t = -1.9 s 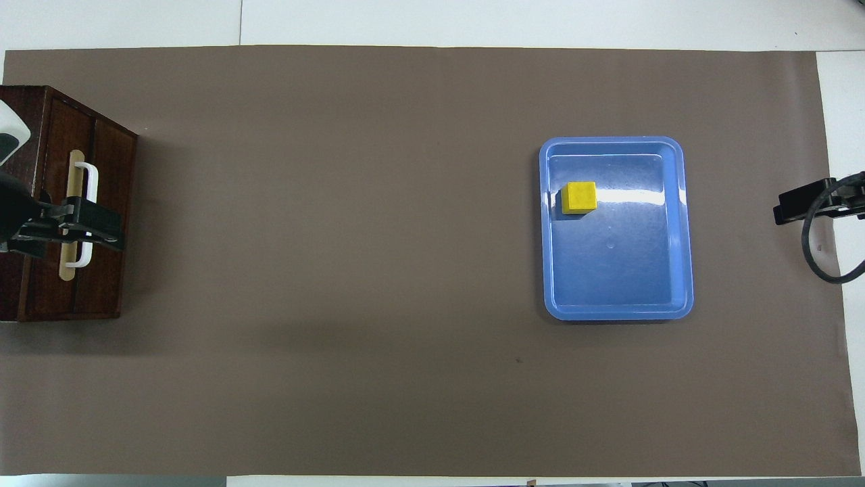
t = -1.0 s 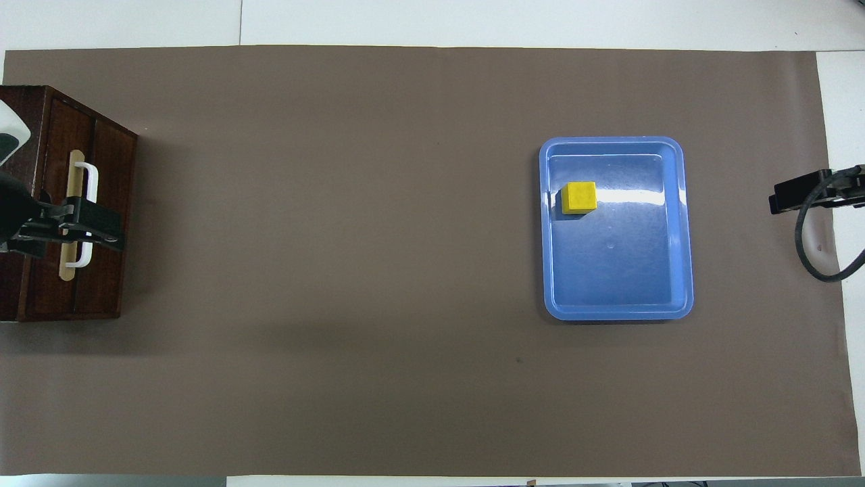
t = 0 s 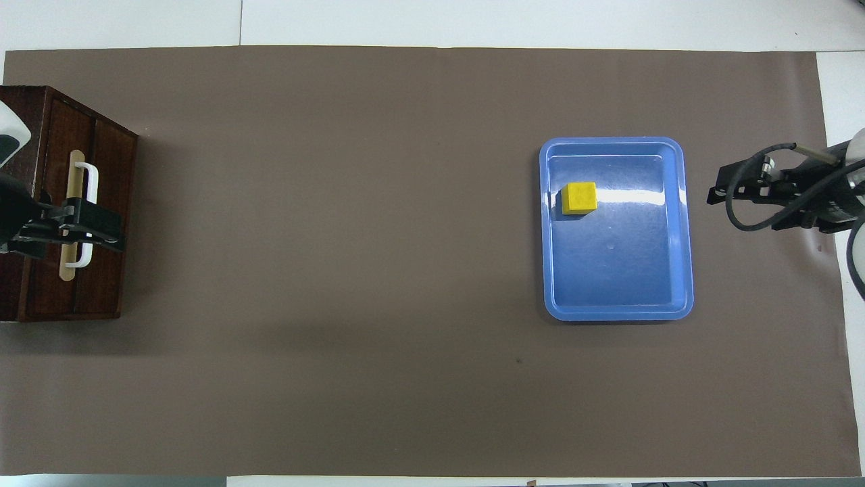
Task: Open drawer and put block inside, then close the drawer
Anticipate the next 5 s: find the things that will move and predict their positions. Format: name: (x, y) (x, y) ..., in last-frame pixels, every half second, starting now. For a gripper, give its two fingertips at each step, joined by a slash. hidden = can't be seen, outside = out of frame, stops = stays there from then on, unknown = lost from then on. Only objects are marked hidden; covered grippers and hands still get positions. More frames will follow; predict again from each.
yellow block: (580, 198) (580, 198) (580, 198) (580, 198) (580, 198) (580, 198) (580, 198) (579, 196) (580, 187) (576, 156) (569, 139)
wooden drawer with white handle: (24, 211) (24, 211) (24, 211) (24, 211) (24, 211) (24, 211) (24, 211) (24, 211) (24, 211) (31, 211) (89, 208)
robot's left gripper: (117, 241)/(41, 249) (117, 241)/(41, 249) (117, 241)/(41, 249) (117, 241)/(41, 249) (117, 241)/(41, 249) (113, 224)/(37, 230) (140, 196)/(68, 185) (137, 185)/(73, 170) (143, 195)/(82, 180) (151, 197)/(91, 184) (229, 193)/(173, 183)
robot's right gripper: (770, 220)/(710, 195) (664, 216)/(640, 163) (616, 219)/(603, 167) (601, 212)/(593, 163) (595, 210)/(587, 163) (592, 215)/(585, 168) (591, 217)/(583, 171) (583, 209)/(579, 181) (584, 200)/(580, 172) (581, 172)/(577, 141) (575, 156)/(569, 121)

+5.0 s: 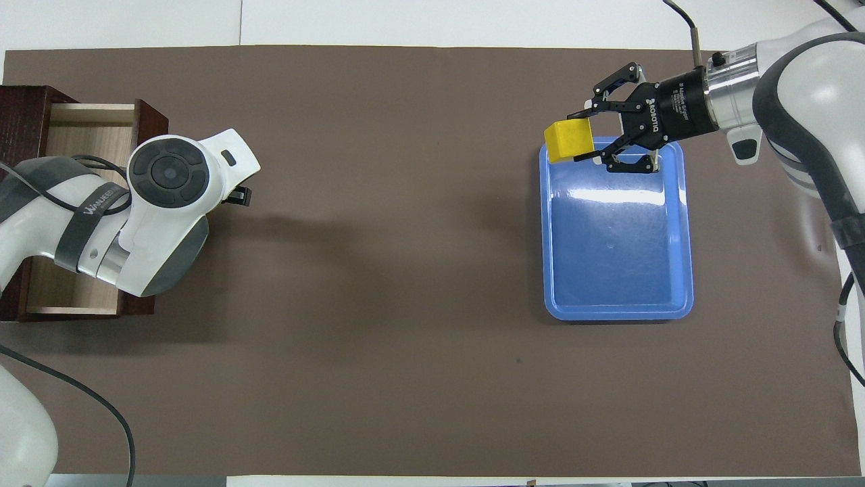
yellow block: (569, 139) (547, 147) (525, 159) (478, 169) (456, 179) (440, 178) (435, 176) (436, 175) (430, 176) (373, 173) (225, 162)
robot's left gripper: (228, 193)/(172, 182) (246, 195)/(190, 186) (253, 175)/(192, 188) (334, 164)/(301, 215) (387, 143)/(389, 205) (414, 154)/(420, 213) (425, 152)/(435, 208) (429, 164)/(436, 199) (427, 164)/(434, 199) (385, 163)/(388, 198) (234, 149)/(228, 185)
robot's right gripper: (576, 156)/(570, 121) (554, 161)/(548, 125) (530, 175)/(523, 139) (482, 185)/(478, 150) (458, 194)/(456, 160) (447, 192)/(444, 157) (439, 195)/(436, 160) (441, 193)/(438, 159) (448, 199)/(444, 145) (455, 199)/(450, 138) (553, 180)/(540, 116)

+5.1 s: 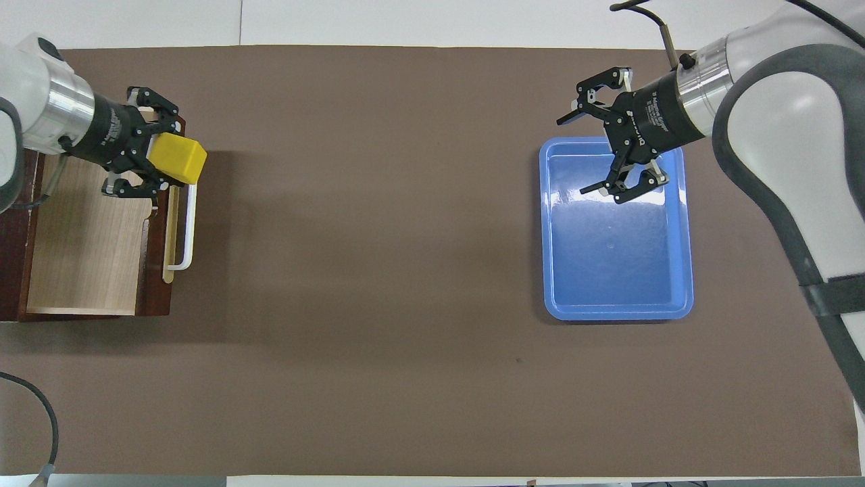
yellow block: (177, 158) (112, 194) (121, 204) hidden (81, 210) hidden hidden hidden hidden hidden hidden
wooden drawer with white handle: (105, 210) (105, 210) (105, 210) (105, 210) (75, 211) (37, 211) (24, 211) stops
robot's left gripper: (188, 145)/(181, 180) (110, 174)/(103, 208) (107, 166)/(93, 222) (216, 180)/(199, 233) (141, 173)/(130, 227) (71, 175)/(58, 230) (106, 174)/(61, 224) (132, 216)/(60, 228) (131, 234)/(58, 242) (129, 238)/(55, 239) (136, 226)/(65, 228)
robot's right gripper: (581, 186)/(561, 124) (710, 198)/(652, 159) (864, 199)/(787, 190) (855, 204)/(779, 208) (832, 212)/(760, 216) (827, 218)/(756, 220) (828, 216)/(756, 220) (830, 216)/(758, 219) (830, 213)/(759, 216) (837, 209)/(763, 213) (837, 209)/(763, 212)

